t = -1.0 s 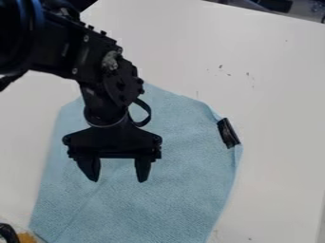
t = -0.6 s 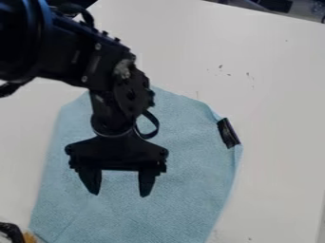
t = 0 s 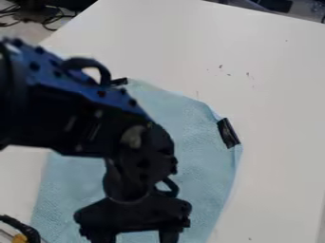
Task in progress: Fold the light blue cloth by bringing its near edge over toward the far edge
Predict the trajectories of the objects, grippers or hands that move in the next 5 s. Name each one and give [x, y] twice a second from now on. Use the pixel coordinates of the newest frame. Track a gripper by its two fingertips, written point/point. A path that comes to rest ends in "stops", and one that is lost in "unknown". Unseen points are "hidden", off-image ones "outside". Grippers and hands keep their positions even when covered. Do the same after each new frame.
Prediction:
light blue cloth: [135, 178] [136, 177] [141, 173] [145, 169] [144, 167] [143, 168] [143, 168] [144, 167] [148, 156] [146, 140] [144, 125]
black robot gripper: [107, 241]/[168, 241] [129, 241]/[181, 241] [147, 241]/[176, 241] [159, 241]/[170, 241] [149, 241]/[159, 241] [139, 241]/[179, 241] [138, 241]/[181, 241] [140, 241]/[175, 241] [155, 219]/[172, 217] [160, 165]/[170, 165] [157, 108]/[167, 108]

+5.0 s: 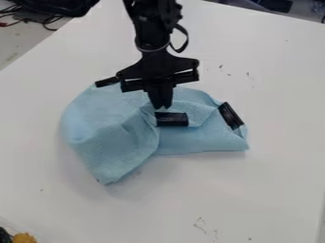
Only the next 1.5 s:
light blue cloth: [144, 125] [144, 113] [144, 110] [143, 110]
black robot gripper: [157, 108]/[167, 108] [154, 93]/[163, 93] [153, 93]/[161, 94] [136, 83]/[164, 85]

